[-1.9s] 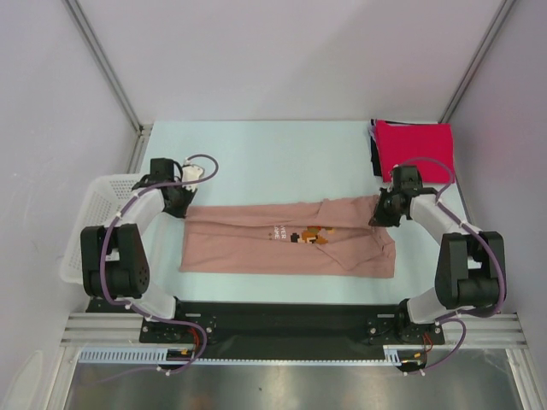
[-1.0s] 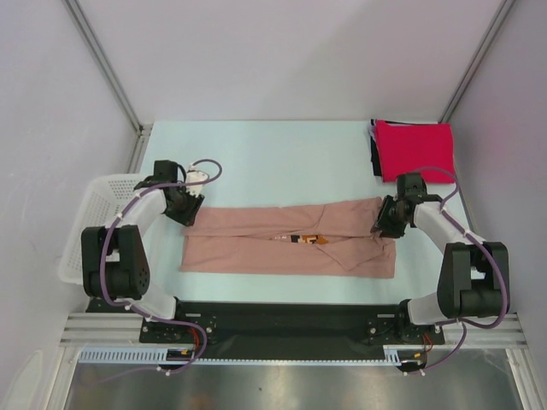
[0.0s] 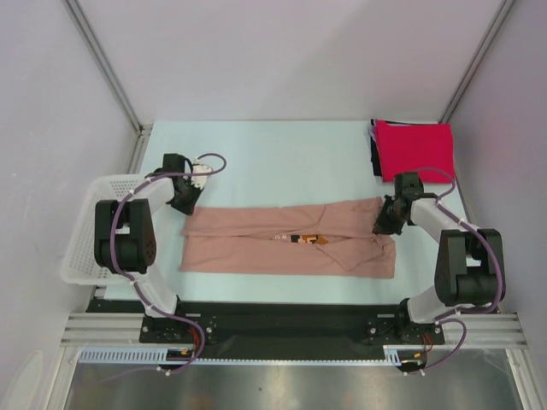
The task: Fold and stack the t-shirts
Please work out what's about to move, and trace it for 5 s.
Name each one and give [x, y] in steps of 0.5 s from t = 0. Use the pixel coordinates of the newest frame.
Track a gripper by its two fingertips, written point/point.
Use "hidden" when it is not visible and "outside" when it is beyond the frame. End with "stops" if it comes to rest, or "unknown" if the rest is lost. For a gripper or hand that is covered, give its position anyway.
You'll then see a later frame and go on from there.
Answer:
pink t-shirt: [289, 240] [289, 240] [289, 240] [284, 239] [280, 229] [287, 221] [299, 217] [299, 217] [299, 216] [300, 213] [300, 211]
robot's left gripper: [190, 212]/[191, 213] [187, 206]/[197, 211] [189, 205]/[200, 211] [199, 218]/[199, 218] [209, 251]/[209, 251] [248, 270]/[248, 270] [268, 280]/[268, 286] [246, 271]/[249, 286] [236, 262]/[238, 280] [239, 259]/[242, 277] [244, 254]/[247, 272]
robot's right gripper: [375, 231]/[375, 231] [388, 228]/[403, 239] [382, 260]/[392, 273] [385, 250]/[385, 250] [358, 189]/[358, 189] [336, 143]/[336, 143] [332, 129]/[342, 136] [345, 115]/[355, 121] [340, 141]/[340, 141] [340, 132]/[340, 132] [339, 122]/[353, 133]

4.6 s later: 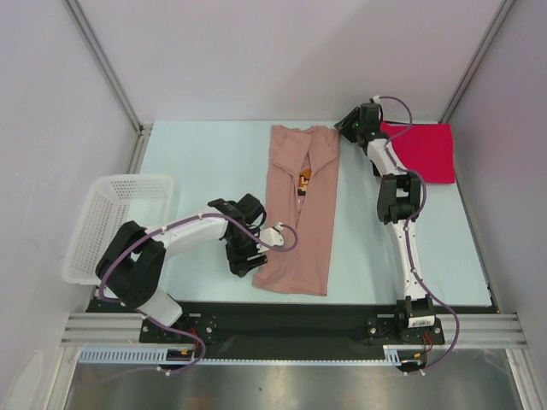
pink t-shirt: [300, 211] [300, 211] [300, 211] [300, 211] [304, 213] [308, 214] [307, 204] [306, 190] [306, 185] stops
robot's left gripper: [240, 258]/[243, 276] [246, 251]/[249, 269] [252, 252]/[255, 271] [254, 249]/[257, 269] [271, 258]/[268, 279] [279, 283]/[269, 299] [276, 287]/[276, 287] [277, 214]/[277, 214] [277, 197]/[277, 197] [272, 184]/[277, 191] [268, 197]/[272, 206]
robot's right gripper: [336, 126]/[342, 131] [344, 125]/[359, 135] [330, 245]/[348, 251] [325, 287]/[330, 289] [344, 287]/[344, 287] [348, 292]/[348, 292] [345, 279]/[345, 279] [340, 214]/[340, 214] [339, 198]/[339, 198] [340, 185]/[349, 190] [345, 207]/[359, 213]

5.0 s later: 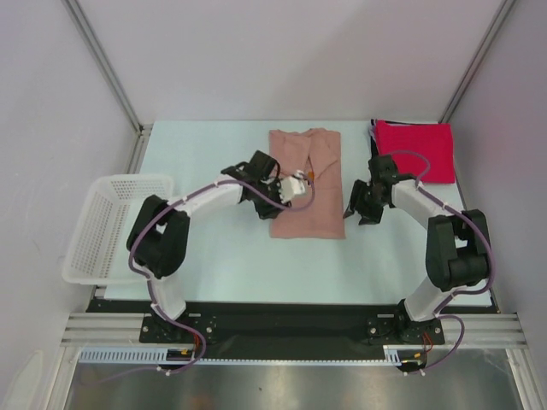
pink t-shirt: [306, 184] [306, 184] [307, 187] [305, 206] [303, 211] [303, 204] stops
robot's left gripper: [273, 207]/[276, 217] [276, 228]/[275, 241] [277, 232]/[277, 232] [258, 255]/[258, 255] [260, 211]/[260, 211] [269, 176]/[269, 176] [265, 163]/[273, 171] [262, 178]/[269, 183] [276, 177]/[282, 181] [272, 172]/[283, 178] [243, 150]/[262, 164]
robot's right gripper: [344, 217]/[358, 223] [336, 232]/[347, 238] [340, 236]/[340, 236] [340, 265]/[340, 265] [342, 222]/[342, 222] [342, 188]/[342, 188] [344, 181]/[352, 187] [349, 180]/[351, 181] [330, 179]/[330, 179] [339, 169]/[347, 174] [338, 192]/[356, 202]

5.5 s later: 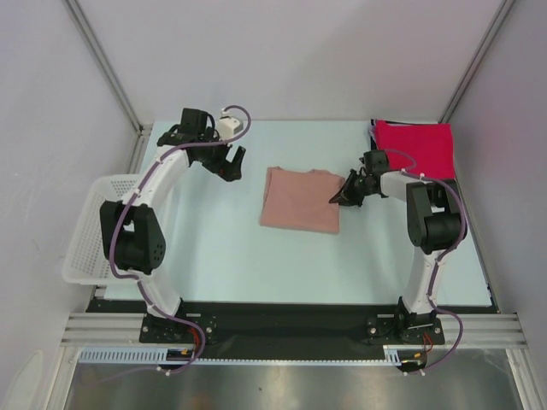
pink t-shirt: [302, 200] [336, 169] [367, 159] [388, 149] [399, 142] [405, 147] [409, 151] stops
robot's left gripper: [220, 163]/[240, 176] [214, 157]/[234, 172] [212, 157]/[232, 172] [211, 157]/[232, 172] [210, 157]/[231, 172] [209, 157]/[230, 172] [208, 158]/[229, 174] [202, 167]/[222, 185] [188, 209]/[210, 226] [182, 219]/[206, 233] [177, 218]/[203, 231]
robot's right gripper: [332, 202]/[332, 202] [358, 150]/[358, 150] [392, 134]/[392, 134] [409, 118]/[409, 118] [420, 113]/[420, 113] [439, 124]/[439, 124] [448, 140]/[474, 148] [400, 145]/[429, 154] [387, 188]/[414, 200] [388, 207]/[415, 219] [389, 207]/[415, 219]

